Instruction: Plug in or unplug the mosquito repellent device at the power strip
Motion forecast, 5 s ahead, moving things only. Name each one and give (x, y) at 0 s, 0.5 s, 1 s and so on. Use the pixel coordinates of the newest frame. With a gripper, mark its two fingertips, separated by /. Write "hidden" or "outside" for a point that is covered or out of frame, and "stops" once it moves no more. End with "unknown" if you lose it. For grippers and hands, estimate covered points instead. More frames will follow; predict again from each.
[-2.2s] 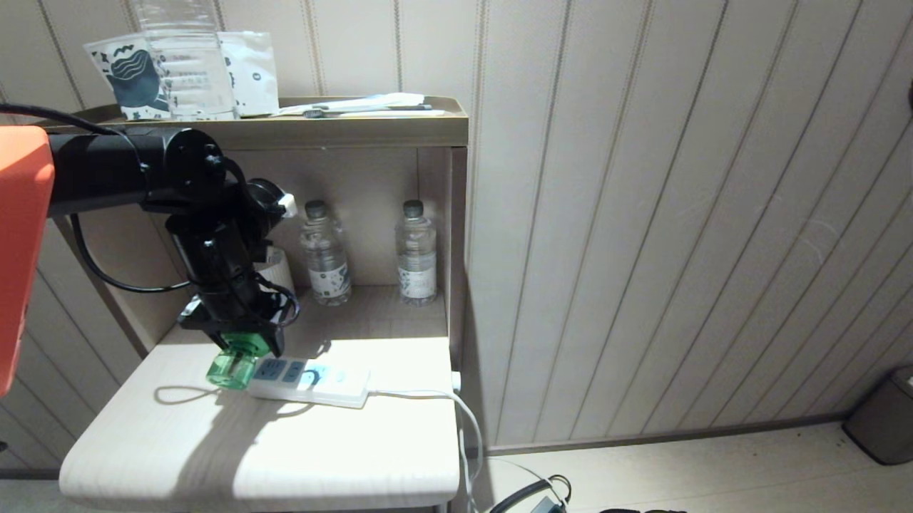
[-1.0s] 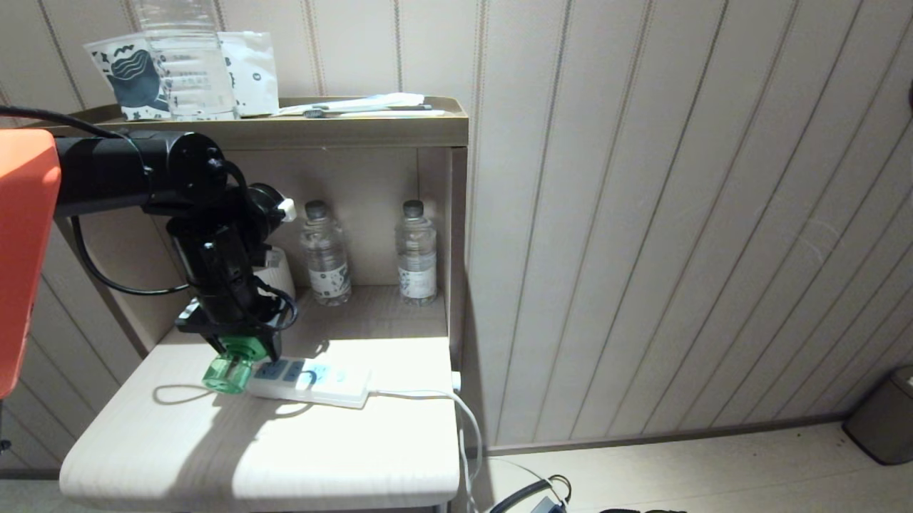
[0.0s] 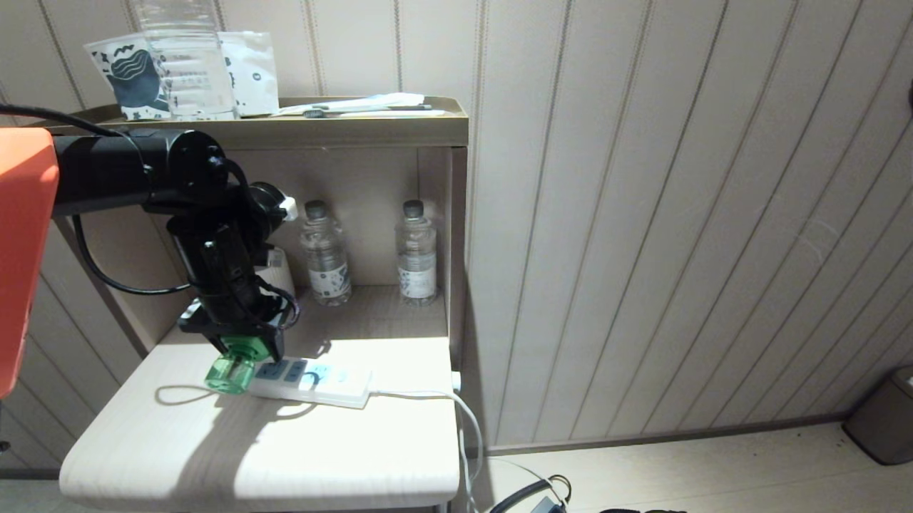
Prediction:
green mosquito repellent device: (241, 358) (244, 360) (246, 361) (248, 361) (253, 361) (260, 361) stops
robot's left gripper: (233, 356)/(276, 359) (236, 358)/(278, 362) (245, 353)/(284, 359) (246, 357)/(284, 366) (253, 365)/(291, 372) (256, 364)/(301, 370) (248, 362)/(309, 370) (259, 358)/(325, 363) (243, 361)/(312, 367) (245, 363)/(313, 371) (246, 371)/(314, 379)

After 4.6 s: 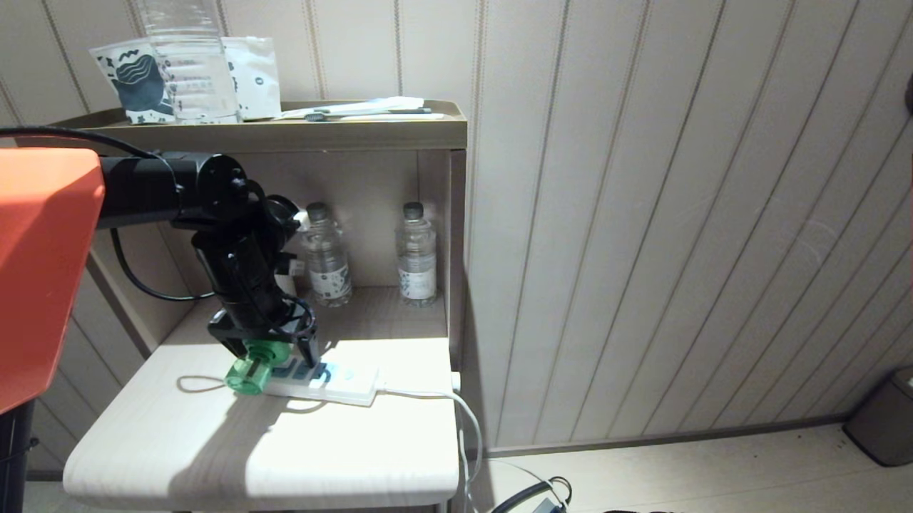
robot's left gripper: (245, 364)/(313, 372) (246, 372)/(314, 380) (251, 367)/(318, 374) (250, 373)/(317, 381) (250, 375)/(317, 383) (247, 368)/(315, 376) (242, 364)/(311, 372) (240, 356)/(311, 362) (230, 350)/(304, 356) (222, 306)/(298, 306) (173, 262)/(231, 262)

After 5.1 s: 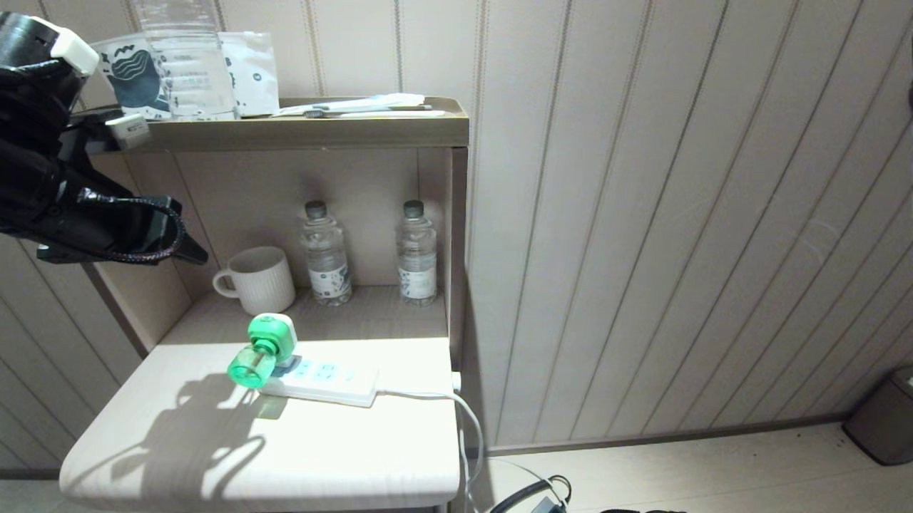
robot's left gripper: (163, 265)/(210, 264) (127, 269)/(129, 268) (34, 309)/(37, 309) outside outside outside outside stops

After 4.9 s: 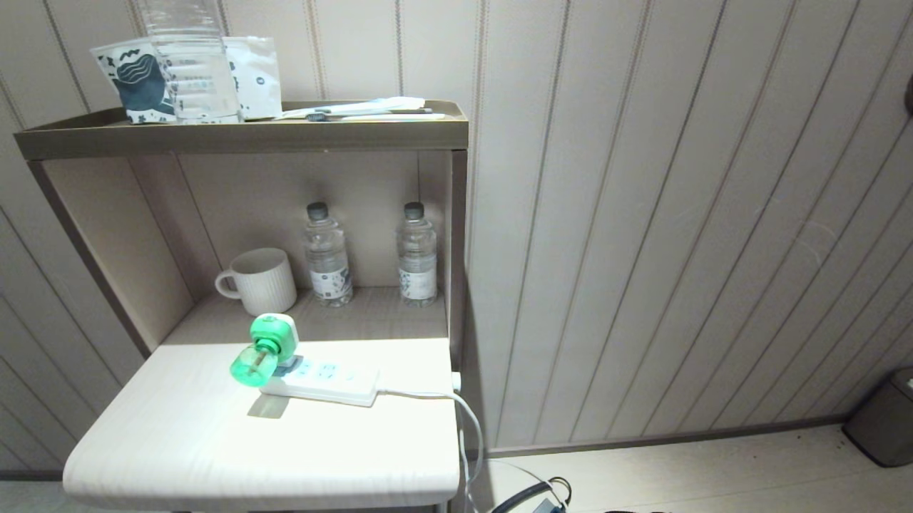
robot's left gripper: outside outside outside outside outside outside outside (77, 366)/(80, 366) (188, 354)/(190, 354) (224, 325)/(243, 327) (238, 321)/(291, 326)
robot's right gripper: outside outside outside outside outside outside (840, 337)/(843, 336) (752, 352)/(755, 351) (733, 352)/(735, 352) (731, 358)/(734, 357) (730, 370)/(732, 369)

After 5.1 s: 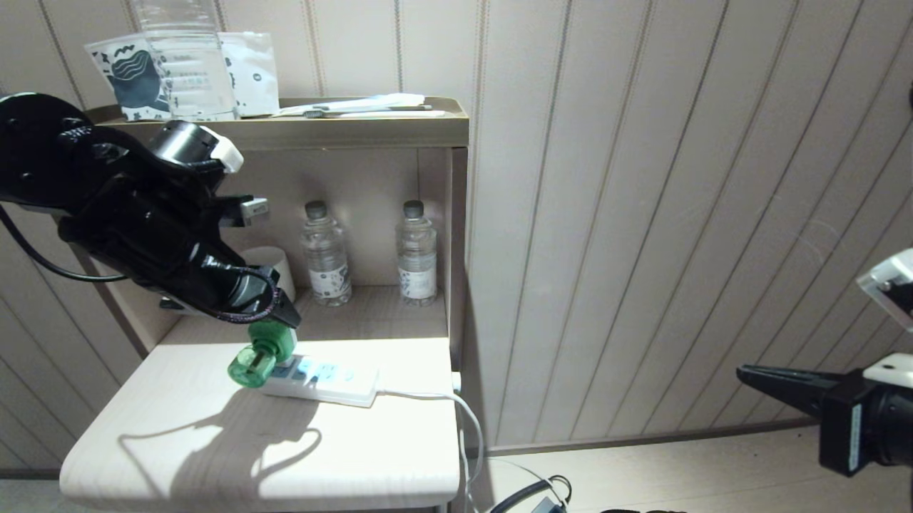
green mosquito repellent device: (264, 351) (264, 351) (264, 351) (264, 351) (264, 351) (264, 351) (261, 354) (259, 360) (266, 369) (272, 371) (274, 372)
white power strip: (320, 380) (320, 380) (320, 380) (320, 380) (320, 380) (320, 380) (317, 383) (317, 389) (325, 398) (335, 400) (335, 402)
robot's left gripper: (242, 321)/(299, 327) (253, 322)/(316, 329) (259, 328)/(324, 336) (257, 330)/(321, 343) (251, 329)/(315, 345) (250, 335)/(314, 352) (263, 340)/(297, 349) (263, 351)/(297, 360) (272, 359)/(307, 369) (278, 355)/(313, 365) (279, 356)/(314, 366)
robot's right gripper: (730, 375)/(732, 374) (728, 381)/(730, 380) (723, 381)/(725, 380) (712, 380)/(715, 379) (706, 383)/(708, 382) (703, 384)/(705, 383) (702, 383)/(705, 382) (665, 373)/(667, 373) (562, 362)/(564, 361) (481, 363)/(483, 362) (417, 375)/(419, 374)

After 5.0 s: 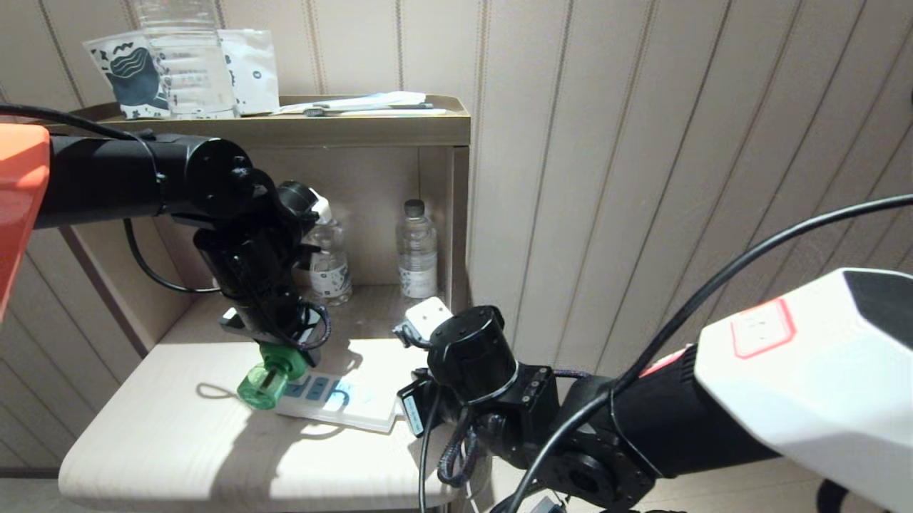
green mosquito repellent device: (274, 372) (275, 373) (276, 373) (277, 372) (278, 366) (279, 359) (282, 352) (284, 348) stops
robot's left gripper: (279, 356)/(314, 366) (281, 358)/(315, 368) (283, 358)/(317, 367) (285, 358)/(319, 368) (288, 346)/(323, 354) (288, 336)/(324, 344) (292, 337)/(327, 344) (295, 328)/(330, 335) (298, 321)/(332, 329) stops
robot's right gripper: (417, 375)/(419, 374) (388, 365)/(390, 364) (372, 381)/(374, 380) (362, 387)/(364, 386) (369, 400)/(371, 399) (369, 408)/(371, 406) (370, 414)/(372, 412) (370, 420)/(372, 419) (371, 425)/(373, 424) stops

